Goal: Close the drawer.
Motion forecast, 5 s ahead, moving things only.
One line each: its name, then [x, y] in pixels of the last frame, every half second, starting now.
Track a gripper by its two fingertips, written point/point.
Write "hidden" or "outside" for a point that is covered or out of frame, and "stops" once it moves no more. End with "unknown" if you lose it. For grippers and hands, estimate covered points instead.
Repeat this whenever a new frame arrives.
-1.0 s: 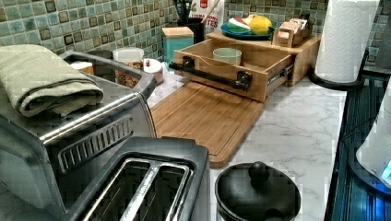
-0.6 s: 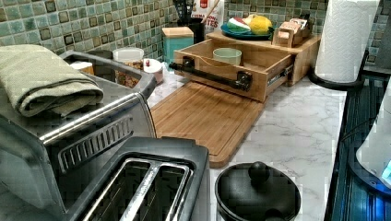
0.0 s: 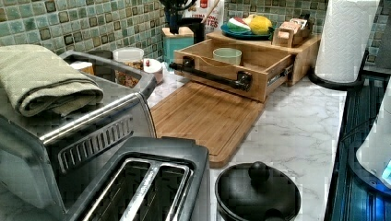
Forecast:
wooden drawer with black handle: [232, 67] [232, 67] [232, 67] [232, 67] [232, 67] [240, 63] [247, 60] [254, 56] [259, 53] stops
black robot gripper: [173, 34]/[177, 34] [172, 58]/[176, 58] [175, 80]/[178, 80] [184, 88]/[189, 87] [192, 87]/[197, 86] [204, 80]/[209, 80] [216, 74]/[220, 73] [228, 67]/[232, 67] [235, 63]/[239, 63] stops

